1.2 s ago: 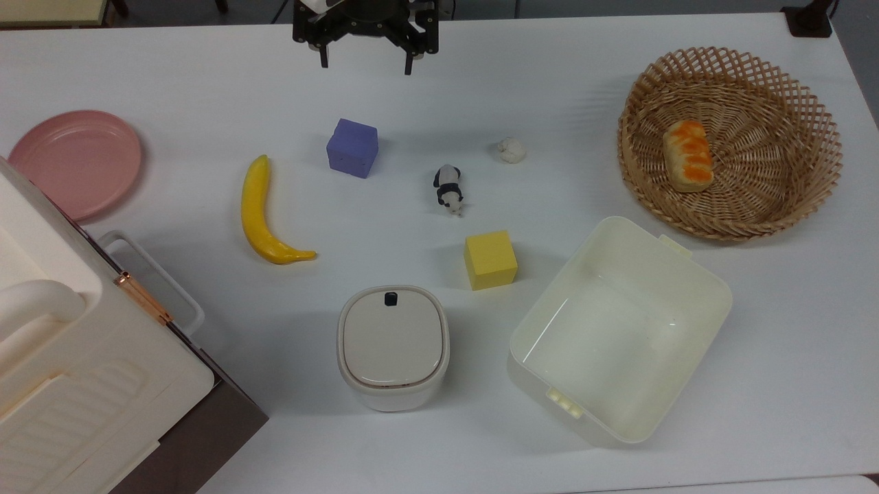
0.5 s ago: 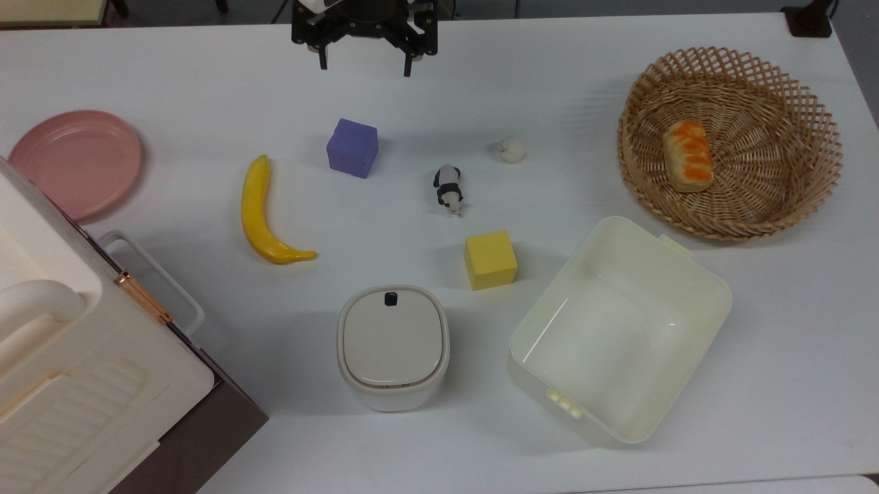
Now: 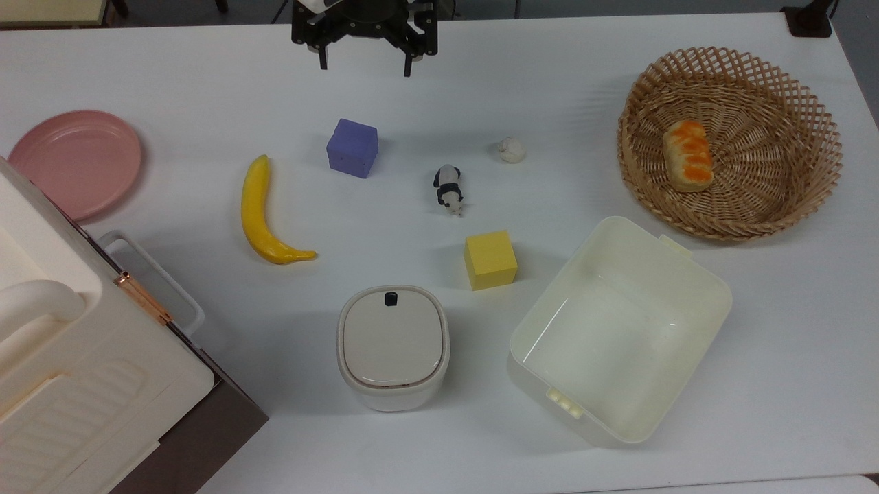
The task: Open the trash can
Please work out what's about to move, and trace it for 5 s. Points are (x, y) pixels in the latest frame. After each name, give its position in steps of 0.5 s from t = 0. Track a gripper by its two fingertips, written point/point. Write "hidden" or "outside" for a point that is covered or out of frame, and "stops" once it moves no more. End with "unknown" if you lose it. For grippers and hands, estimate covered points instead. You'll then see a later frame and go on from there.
gripper: (329, 67)/(403, 74) (336, 78)/(408, 83) (348, 97)/(415, 101) (291, 138)/(361, 146) (312, 250)/(347, 253) (384, 308)/(401, 309) (396, 321)/(411, 321) (395, 321)/(409, 321) (366, 282)/(396, 283) (332, 146)/(407, 150) (324, 77)/(399, 82)

